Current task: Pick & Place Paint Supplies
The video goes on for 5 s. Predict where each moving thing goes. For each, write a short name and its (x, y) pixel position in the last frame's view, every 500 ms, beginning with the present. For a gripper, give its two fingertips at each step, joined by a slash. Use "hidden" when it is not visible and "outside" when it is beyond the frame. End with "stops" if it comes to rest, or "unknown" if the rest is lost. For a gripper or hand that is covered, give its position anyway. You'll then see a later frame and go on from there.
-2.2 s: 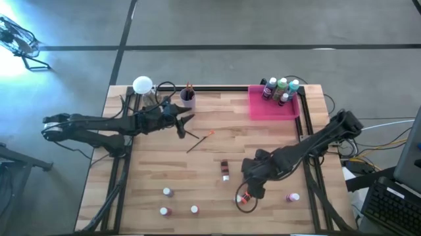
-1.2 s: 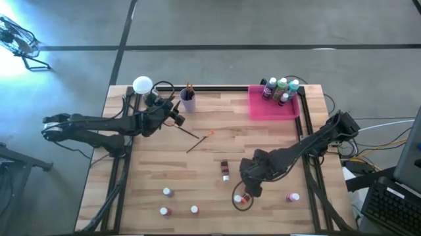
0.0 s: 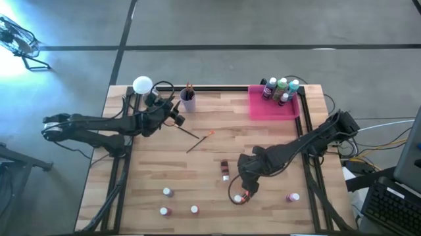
robot's right gripper: (246, 174)/(248, 169) (252, 167)/(254, 162) (264, 142)/(267, 137) (271, 117)/(274, 114) (277, 104)/(282, 101) (283, 105)/(288, 104) (288, 103)/(293, 102) (288, 99)/(293, 100) (288, 98)/(294, 99) (290, 99)/(295, 99) (288, 93)/(292, 93)

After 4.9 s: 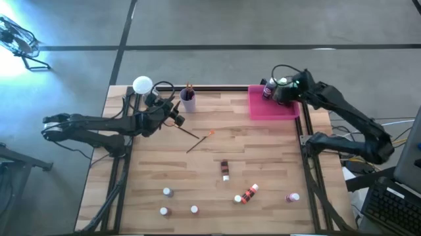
robot's right gripper: (292, 93)/(295, 93) (271, 104)/(272, 103) (250, 112)/(250, 110) (249, 142)/(249, 138) (288, 166)/(288, 165) (301, 174)/(301, 172) (301, 187)/(302, 180) (298, 197)/(300, 188) (295, 199)/(297, 191) (296, 201)/(298, 192) (294, 202)/(296, 195)

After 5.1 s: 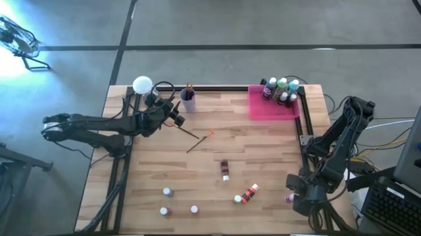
small magenta paint bottle: (292, 197) (291, 196) (290, 195) (289, 193) (287, 188) (280, 169) (273, 151) (270, 130) (273, 109) (274, 100) (274, 97)
robot's right gripper: (294, 202)/(296, 195) (293, 197)/(294, 193) (291, 196)/(292, 192) (288, 192)/(289, 187) (287, 191)/(288, 187) (283, 181)/(285, 176) (272, 160)/(274, 156) (271, 127)/(274, 124) (274, 106)/(277, 104) (273, 98)/(277, 96) (272, 94)/(276, 93)

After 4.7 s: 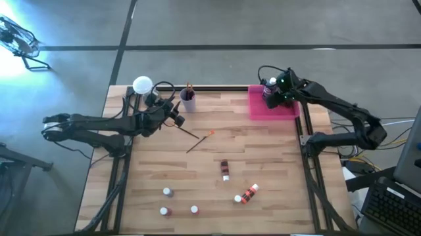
robot's right gripper: (275, 97)/(279, 96) (270, 95)/(274, 93) (270, 96)/(274, 95) (270, 95)/(277, 92) (270, 93)/(276, 91) (267, 92)/(269, 90) (255, 91)/(256, 90) (248, 111)/(248, 111) (239, 137)/(239, 137) (249, 166)/(249, 166) (247, 180)/(247, 178)

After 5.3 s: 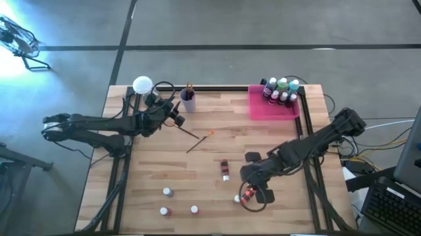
robot's right gripper: (249, 188)/(247, 183) (242, 196)/(239, 189) (245, 196)/(242, 191) (243, 199)/(239, 192) (242, 201)/(236, 192) (240, 203)/(234, 195) (239, 204)/(235, 198) (240, 202)/(237, 197) (241, 192)/(239, 187) (240, 163)/(239, 158) (246, 136)/(246, 131)

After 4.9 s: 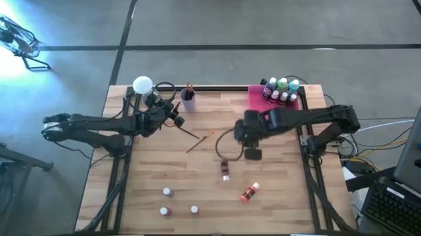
robot's right gripper: (243, 141)/(243, 136) (257, 119)/(259, 115) (262, 98)/(265, 94) (258, 94)/(261, 91) (257, 97)/(260, 94) (257, 94)/(260, 91) (257, 95)/(261, 91) (259, 93)/(262, 90) (259, 93)/(264, 87) (260, 89)/(264, 84) (261, 76)/(265, 73)

